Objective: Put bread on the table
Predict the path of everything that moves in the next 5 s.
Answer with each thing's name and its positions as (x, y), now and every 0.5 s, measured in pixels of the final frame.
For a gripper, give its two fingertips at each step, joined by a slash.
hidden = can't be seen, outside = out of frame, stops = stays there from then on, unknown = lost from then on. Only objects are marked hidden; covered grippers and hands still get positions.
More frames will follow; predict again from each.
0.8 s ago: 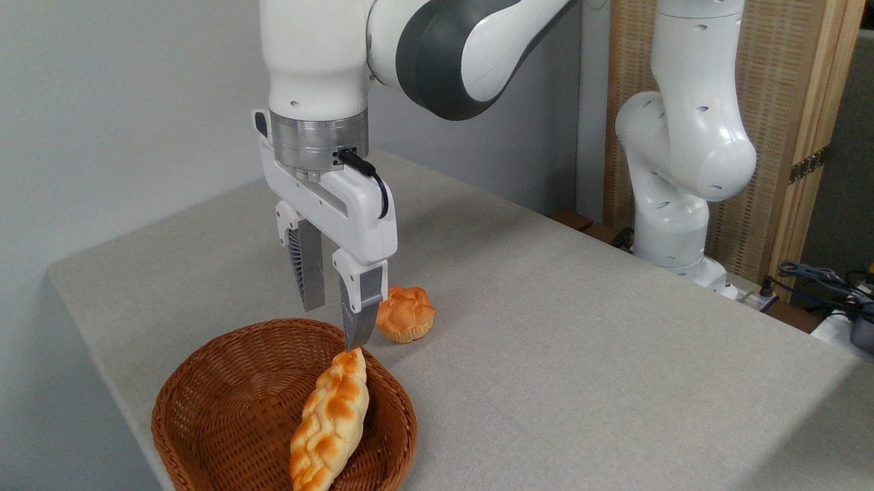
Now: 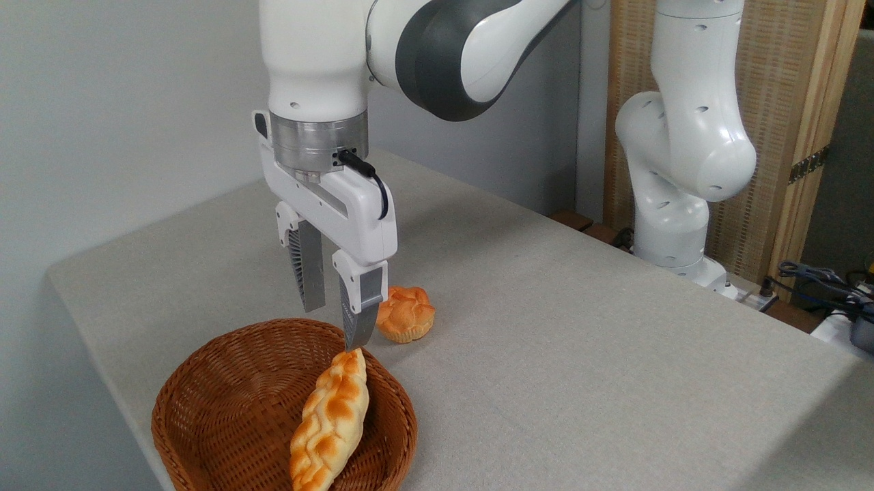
robot gripper: (314, 307)/(355, 348) (314, 307)/(355, 348) (312, 308)/(353, 349) (306, 309)/(347, 351) (297, 312)/(337, 355) (292, 330)/(333, 373) (288, 360)/(332, 402) (302, 382)/(350, 424) (313, 400)/(363, 441) (316, 402)/(355, 435) (320, 402)/(343, 423)

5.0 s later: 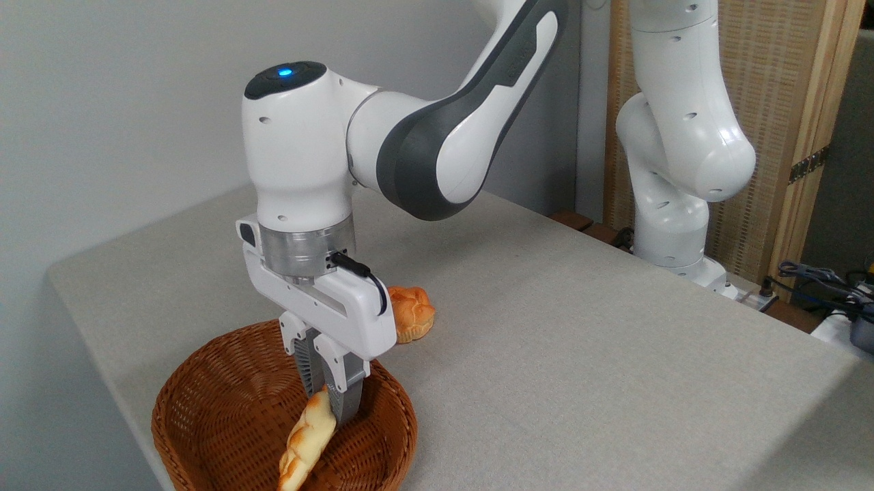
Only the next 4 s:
long braided bread: (313, 427) (296, 410) (287, 378) (345, 337) (383, 333) (416, 334) (422, 348) (417, 346) (412, 345)
robot gripper: (320, 402)/(343, 423) (304, 381)/(328, 403) (296, 346)/(321, 370) (351, 308)/(374, 329) (386, 307)/(409, 326) (418, 307)/(441, 326) (428, 313)/(451, 331) (397, 308)/(419, 327) (365, 302)/(387, 324)

